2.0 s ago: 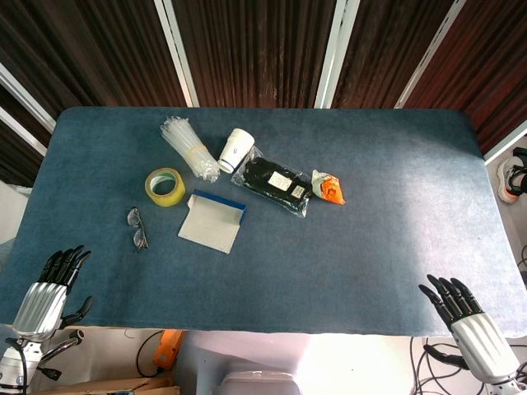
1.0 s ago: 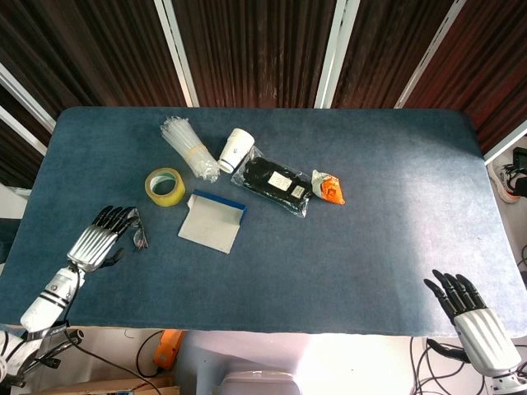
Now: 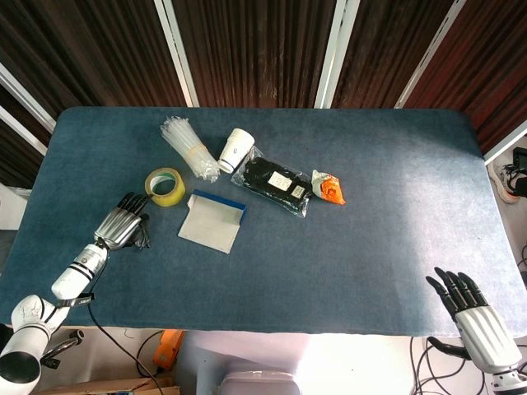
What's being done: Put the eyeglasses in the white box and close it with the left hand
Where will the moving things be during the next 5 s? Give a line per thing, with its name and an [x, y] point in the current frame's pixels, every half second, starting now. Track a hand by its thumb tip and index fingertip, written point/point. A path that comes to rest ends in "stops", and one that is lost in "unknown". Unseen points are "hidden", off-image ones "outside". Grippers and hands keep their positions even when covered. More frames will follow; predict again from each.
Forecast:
thin-framed eyeglasses: [139, 228] [136, 228] [134, 229] [150, 225] [201, 223] [221, 217] [213, 211] stops
left robot hand: [142, 225]/[148, 216] [135, 225]/[141, 215] [133, 226]/[138, 216] [150, 223]/[154, 213] [198, 219]/[201, 208] [221, 213]/[224, 202] [212, 208]/[214, 196] [212, 208]/[215, 192] [215, 210]/[222, 179] [215, 230]/[226, 201] [200, 251]/[218, 221]
right robot hand: [428, 338]/[426, 277] [428, 339]/[426, 277] [427, 339]/[426, 278] [427, 342]/[424, 281] [432, 349]/[429, 286] [441, 348]/[440, 284] [443, 350]/[443, 286] [444, 351]/[445, 287] [445, 353]/[445, 289] [440, 355]/[438, 291] [437, 357]/[433, 292]

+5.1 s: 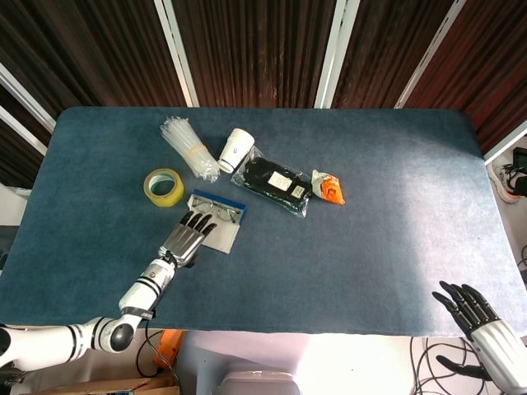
thin-framed eyeglasses: [215, 211] [215, 211] [215, 211] [215, 211] [216, 211] [224, 210] [230, 207] [230, 208] [229, 213] [232, 216] hidden
white and blue folding glasses case: [212, 221] [212, 221] [212, 221] [213, 221] [214, 220] [222, 218] [228, 212] [230, 211] [231, 215] [234, 217] [235, 218]
left robot hand: [197, 255]/[216, 225] [202, 249]/[218, 226] [201, 249]/[216, 226] [201, 249]/[215, 228] [205, 246]/[217, 227] [215, 243]/[223, 229] [223, 232]/[227, 221] [224, 226]/[227, 218] [225, 227]/[227, 219] [230, 224]/[232, 216] [232, 221]/[234, 213]
right robot hand: [436, 357]/[432, 292] [437, 356]/[435, 291] [438, 355]/[435, 291] [439, 355]/[436, 291] [439, 355]/[436, 290] [439, 355]/[437, 290] [440, 354]/[438, 289] [441, 354]/[438, 289] [439, 356]/[437, 291] [442, 358]/[440, 292] [446, 359]/[444, 292]

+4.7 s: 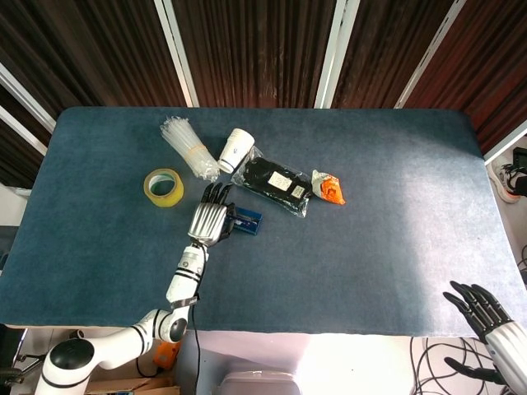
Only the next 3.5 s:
left robot hand: [232, 221]/[234, 215] [232, 220]/[235, 212] [234, 216]/[236, 201] [241, 207]/[241, 171] [226, 232]/[240, 201] [227, 233]/[241, 203] [233, 229]/[244, 203] [236, 229]/[246, 206]

